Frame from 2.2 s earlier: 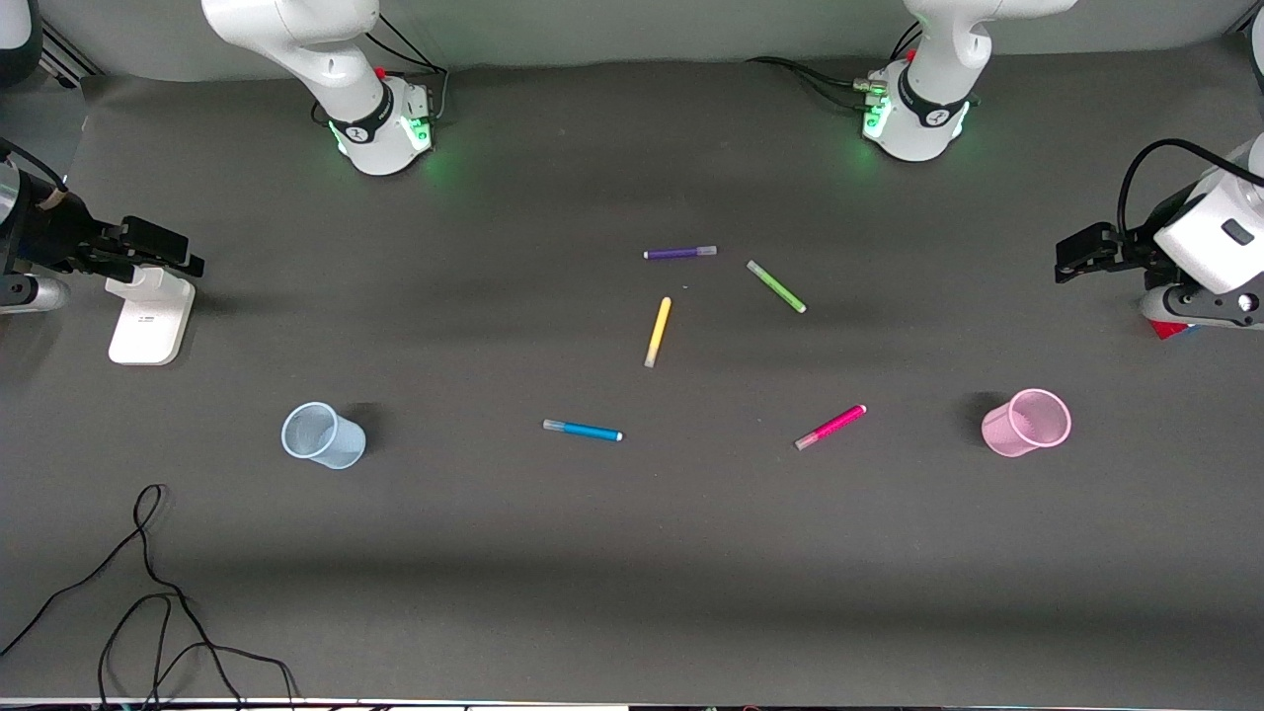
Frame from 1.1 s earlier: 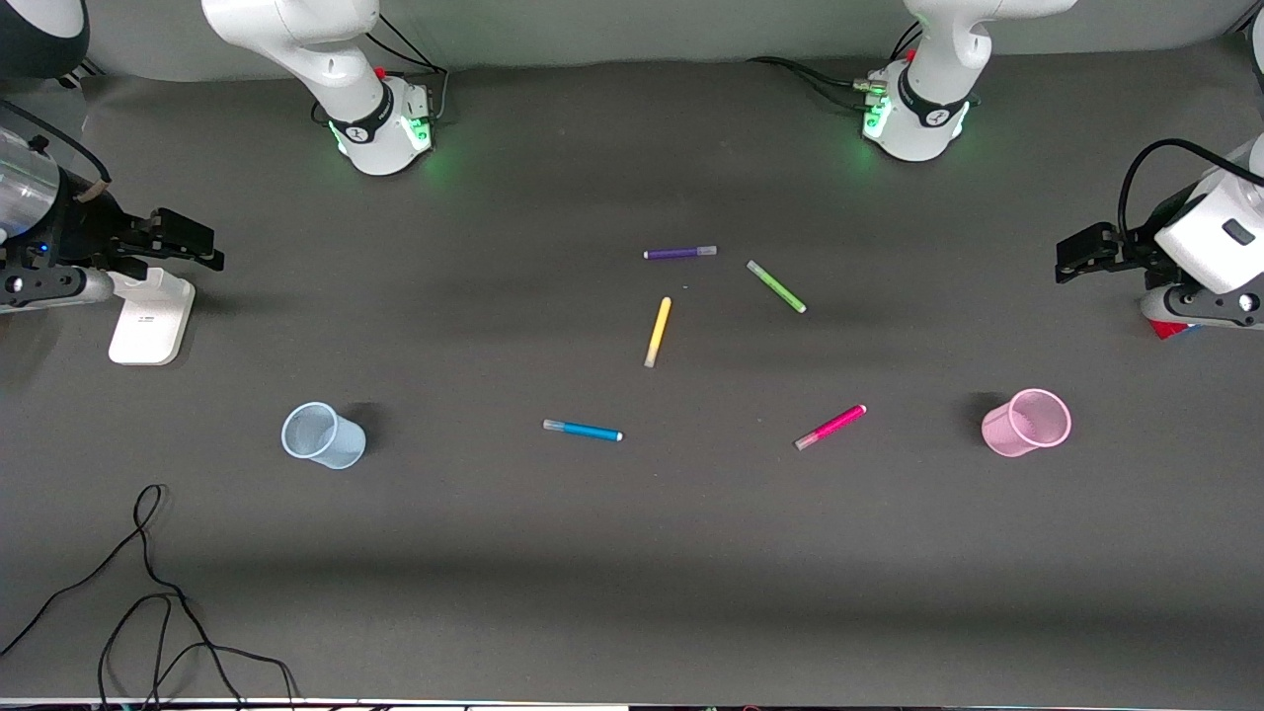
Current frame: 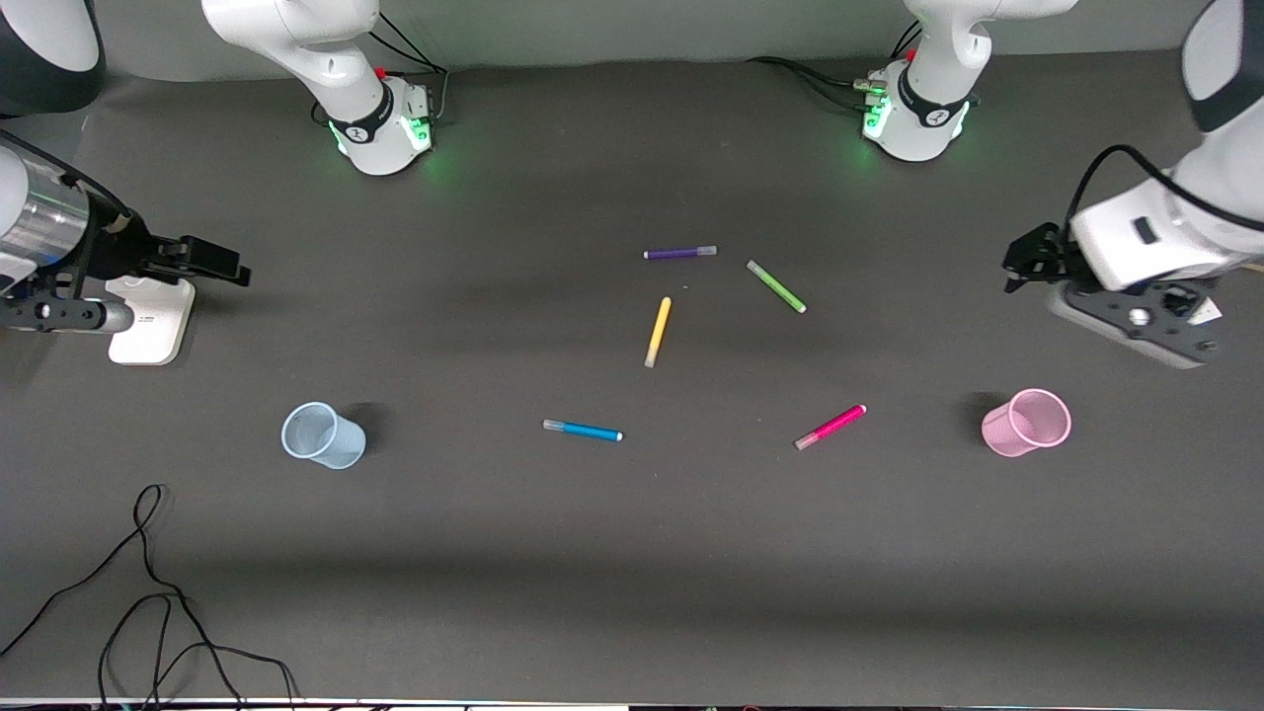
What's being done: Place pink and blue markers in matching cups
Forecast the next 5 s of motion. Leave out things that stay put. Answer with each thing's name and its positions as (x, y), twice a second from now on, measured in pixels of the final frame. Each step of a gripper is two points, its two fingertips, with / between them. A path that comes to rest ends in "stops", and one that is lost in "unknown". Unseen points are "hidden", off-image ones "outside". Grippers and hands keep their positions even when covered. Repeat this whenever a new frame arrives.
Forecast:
blue marker: (583, 429) (583, 429) (583, 429) (583, 429) (583, 429) (583, 429) (576, 438) (478, 410) (340, 362) hidden hidden
pink marker: (831, 427) (831, 427) (831, 427) (831, 427) (831, 427) (831, 427) (831, 427) (831, 428) (831, 430) (903, 419) (1007, 403)
robot's left gripper: (1011, 287)/(1090, 323) (967, 297)/(1032, 348) (943, 308)/(1004, 363) (909, 342)/(963, 393) (866, 373)/(913, 417) (830, 390)/(870, 429) (823, 394)/(860, 432) (824, 399)/(854, 428) (835, 413)/(844, 420) (860, 414)/(869, 420) (994, 379)/(1007, 383)
robot's right gripper: (180, 274)/(246, 278) (308, 284)/(362, 316) (415, 333)/(448, 384) (509, 373)/(512, 427) (552, 384)/(546, 433) (554, 396)/(550, 436) (552, 422)/(551, 431) (480, 432)/(479, 442) (300, 376)/(305, 388) (234, 355)/(243, 364) (188, 396)/(195, 405)

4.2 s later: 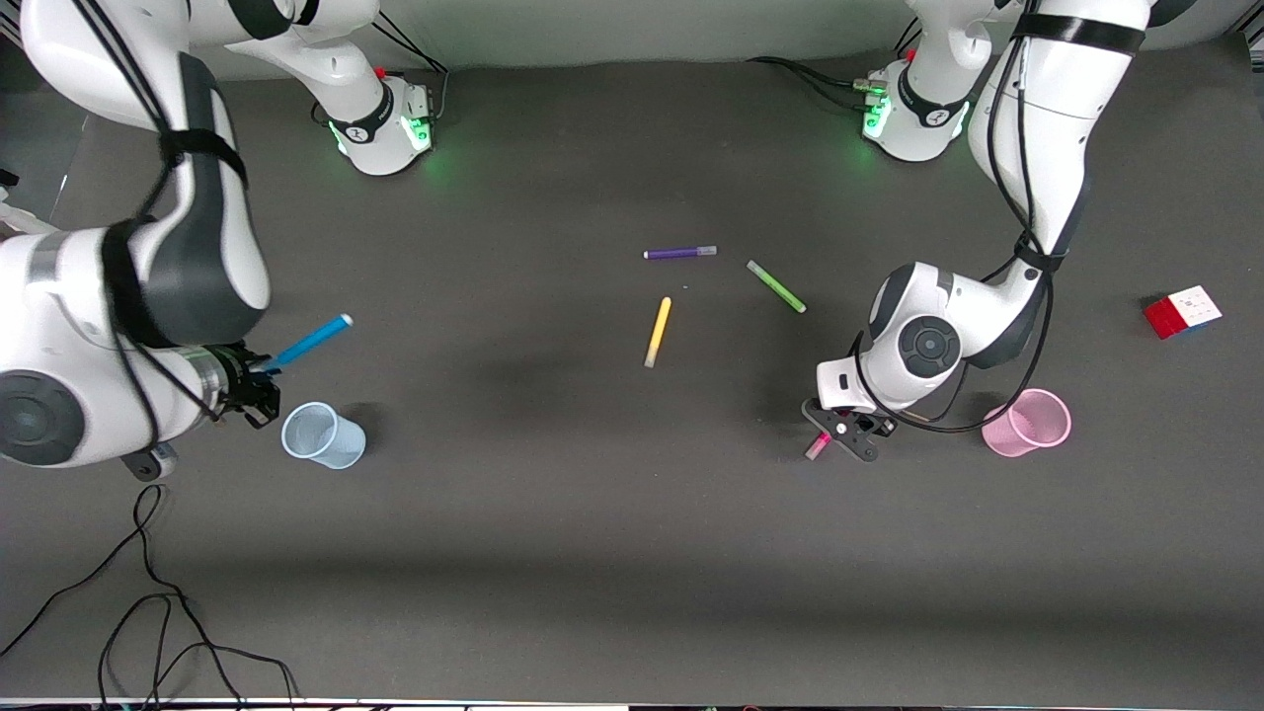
blue marker: (298, 348) hidden hidden hidden hidden hidden hidden hidden (314, 431) stops
pink marker: (831, 431) (935, 414) (1038, 398) (1117, 376) (1107, 361) (1083, 364) (1061, 374) (1045, 389) (1031, 407) (1025, 415) (1025, 415)
robot's left gripper: (836, 413)/(844, 420) (889, 408)/(899, 414) (1042, 377)/(1056, 380) (1109, 354)/(1123, 356) (1110, 334)/(1124, 336) (1078, 343)/(1090, 344) (1055, 352)/(1067, 353) (1046, 371)/(1058, 372) (1031, 384)/(1080, 390) (1051, 391)/(1119, 399) (1091, 354)/(1171, 361)
robot's right gripper: (267, 360)/(274, 371) (227, 365)/(236, 374) (193, 406)/(200, 415) (219, 416)/(225, 425) (221, 430)/(225, 439) (234, 435)/(237, 445) (229, 428)/(240, 466) (217, 423)/(235, 480) (188, 403)/(216, 463) (117, 366)/(158, 425) (51, 310)/(105, 353)

